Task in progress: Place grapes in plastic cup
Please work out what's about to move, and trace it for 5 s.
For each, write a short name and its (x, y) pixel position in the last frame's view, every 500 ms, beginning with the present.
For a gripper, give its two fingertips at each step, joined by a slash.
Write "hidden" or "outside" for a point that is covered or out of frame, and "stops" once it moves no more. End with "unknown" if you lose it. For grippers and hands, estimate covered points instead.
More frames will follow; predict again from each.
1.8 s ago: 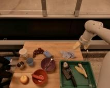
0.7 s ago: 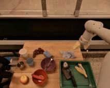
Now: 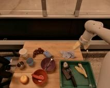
robot's right gripper: (74, 50)/(85, 49) (74, 49)/(84, 48) (65, 46)/(75, 43) (57, 43)/(66, 38) (57, 43)/(66, 38) (50, 43)/(58, 37) (39, 45)/(45, 38) (35, 47)/(40, 38) (34, 48)/(39, 39) (36, 51)/(41, 43) (35, 50)/(40, 42)

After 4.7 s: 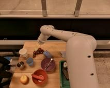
bunch of red grapes: (38, 52) (38, 52) (38, 52) (38, 52) (38, 52) (38, 53) (37, 54) (37, 53) (36, 50) (34, 48) (30, 52)
robot's right gripper: (36, 50)/(41, 43) (36, 49)/(40, 42) (35, 50)/(40, 43) (36, 53)/(40, 45) (35, 55)/(39, 48) (34, 57)/(38, 51) (36, 56)/(37, 54) (38, 53)/(38, 53) (38, 49)/(38, 49) (35, 47)/(35, 46) (31, 51)/(31, 50)

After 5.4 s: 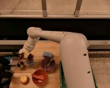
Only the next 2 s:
bunch of red grapes: (26, 57) (26, 59) (26, 59) (27, 59) (27, 60)
robot's right gripper: (27, 56)/(27, 56) (26, 59)/(26, 58) (26, 58)/(26, 58) (26, 60)/(28, 57) (27, 62)/(30, 56)

